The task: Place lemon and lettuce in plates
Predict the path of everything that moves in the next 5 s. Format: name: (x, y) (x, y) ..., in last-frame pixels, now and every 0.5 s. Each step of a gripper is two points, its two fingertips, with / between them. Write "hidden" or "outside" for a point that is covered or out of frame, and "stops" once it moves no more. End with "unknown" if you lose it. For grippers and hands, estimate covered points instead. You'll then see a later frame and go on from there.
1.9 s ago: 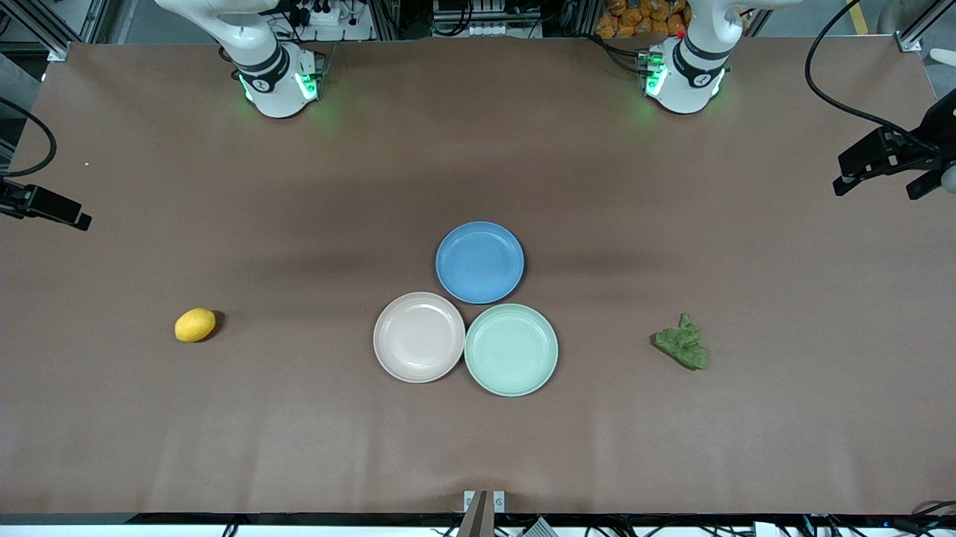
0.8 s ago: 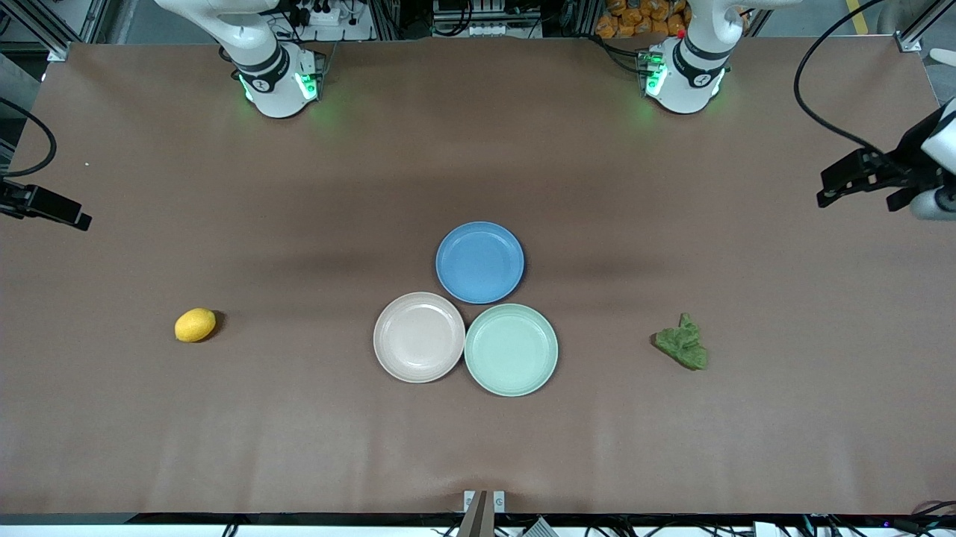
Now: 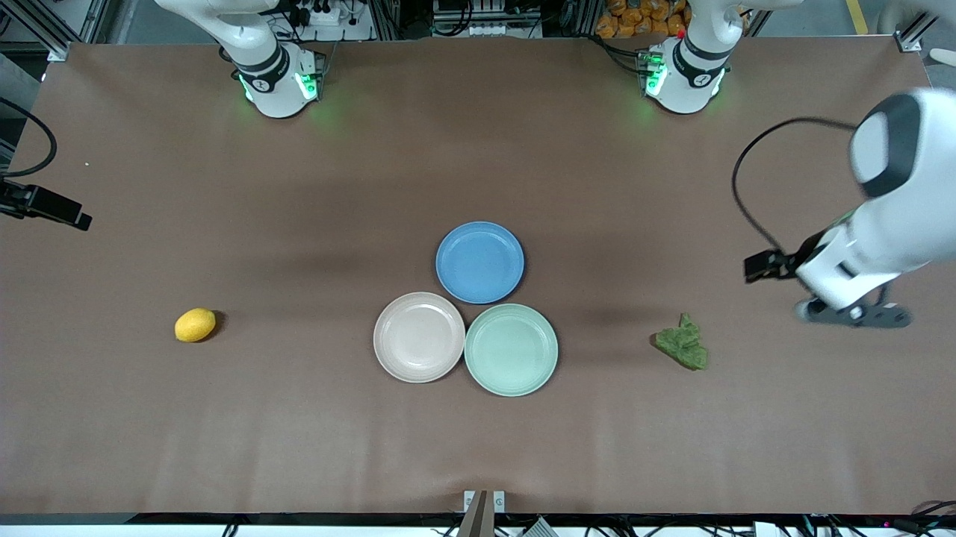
green lettuce leaf: (683, 345) (683, 345) (683, 345) (683, 345) (683, 345) (683, 344) (684, 344) (685, 343) (686, 343) (683, 343) (662, 344)
robot's left gripper: (750, 278)/(805, 282) (712, 309)/(761, 314) (695, 325)/(740, 330) (684, 331)/(728, 336) (669, 342)/(711, 347) (665, 345)/(704, 350) (665, 348)/(690, 351) (674, 351)/(680, 351) (677, 356)/(679, 356) (678, 358)/(680, 358) (653, 355)/(656, 355)
robot's right gripper: (29, 213)/(87, 223) (31, 218)/(89, 228) (18, 222)/(73, 233) (65, 259)/(114, 270) (108, 295)/(152, 304) (126, 309)/(167, 318) (146, 324)/(184, 333) (156, 328)/(193, 337) (164, 328)/(200, 337) (171, 328)/(206, 337) (175, 327)/(210, 336)

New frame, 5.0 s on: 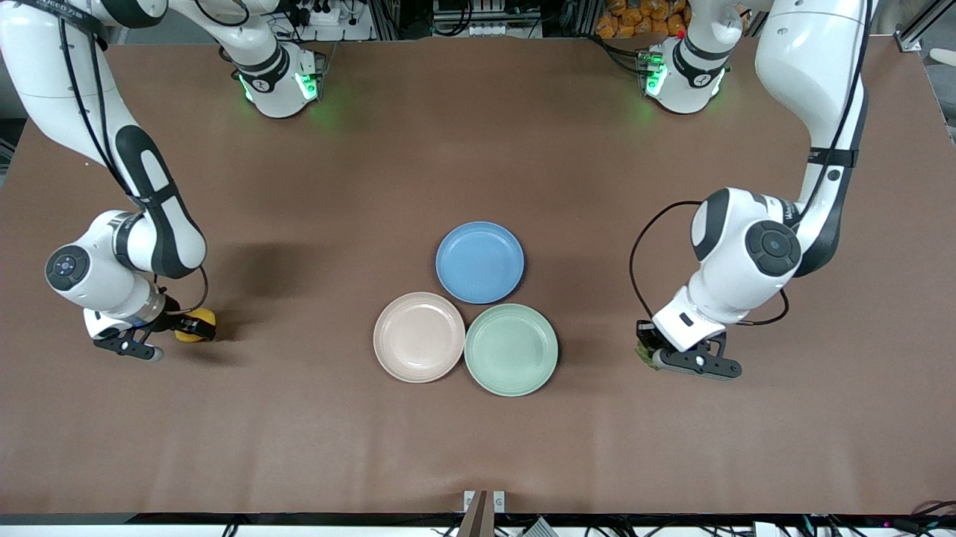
yellow lemon: (194, 325) (194, 325) (194, 325) (194, 325) (194, 325) (197, 322) (197, 322) (219, 327) (278, 326) (334, 324) (375, 321)
green lettuce leaf: (660, 345) (606, 340) (560, 342) (530, 343) (523, 343) (517, 352) stops
robot's left gripper: (650, 354)/(652, 355) (593, 345)/(595, 345) (552, 353)/(554, 353) (521, 351)/(523, 351) (513, 350)/(516, 350) (502, 350)/(529, 350) (495, 356)/(535, 357) (515, 355)/(558, 354) (582, 350)/(629, 346) (657, 317)/(708, 312) (720, 283)/(776, 274)
robot's right gripper: (176, 327)/(211, 336) (177, 328)/(212, 337) (177, 328)/(211, 337) (185, 332)/(211, 338) (186, 332)/(210, 338) (189, 329)/(214, 334) (190, 329)/(215, 336) (212, 332)/(235, 343) (263, 333)/(284, 348) (323, 326)/(345, 342) (367, 321)/(389, 337)

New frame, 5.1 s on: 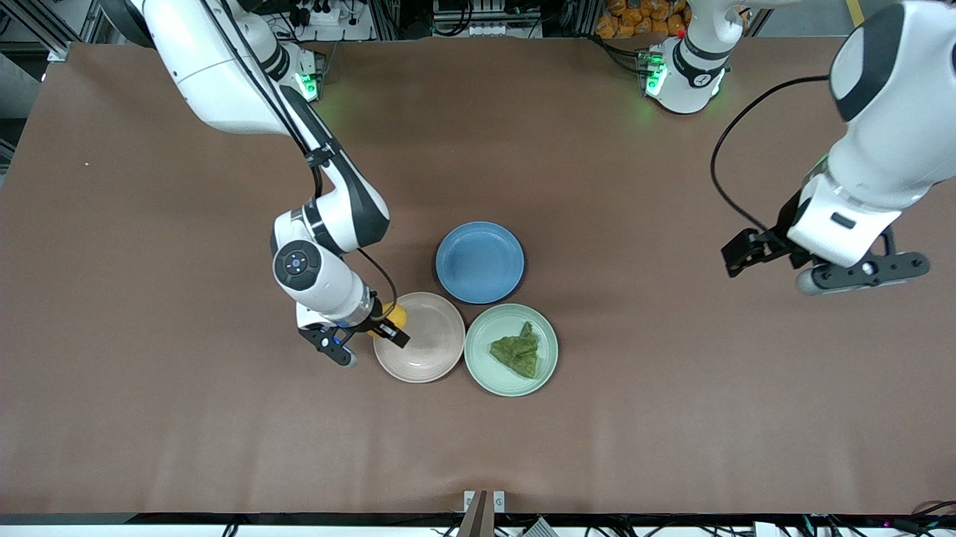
yellow lemon: (387, 321) (413, 327) (413, 331) (408, 339) (405, 339) (397, 340) (403, 336) stops
robot's left gripper: (731, 273)/(789, 264) (765, 250)/(825, 240) (772, 229)/(831, 219) (787, 230)/(846, 219) (796, 228)/(856, 217) (799, 226)/(859, 214) (809, 223)/(869, 210) (809, 222)/(870, 211) (805, 222)/(866, 212) (787, 202)/(849, 195) (788, 194)/(850, 187)
robot's right gripper: (376, 322)/(398, 337) (404, 331)/(426, 345) (403, 334)/(425, 347) (390, 335)/(424, 351) (387, 335)/(421, 352) (340, 335)/(379, 352) (253, 343)/(297, 353) (167, 341)/(215, 349) (126, 334)/(175, 344) (68, 297)/(123, 309) (20, 231)/(82, 244)

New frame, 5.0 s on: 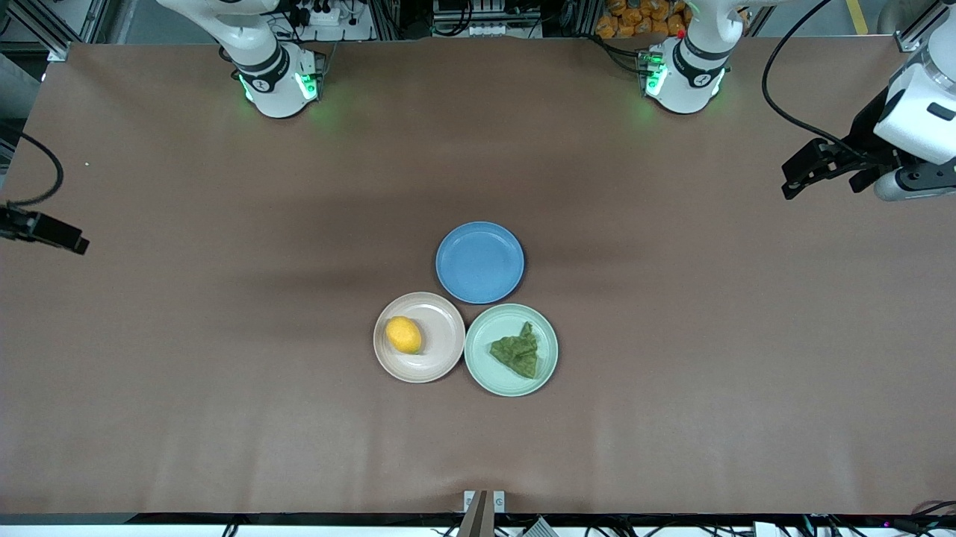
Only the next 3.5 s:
robot's right gripper: (22, 234)/(84, 247) (27, 209)/(89, 222) (45, 211)/(104, 223) (42, 210)/(102, 222) (28, 222)/(88, 235) (21, 220)/(82, 233) (22, 208)/(86, 220) (23, 208)/(86, 219)

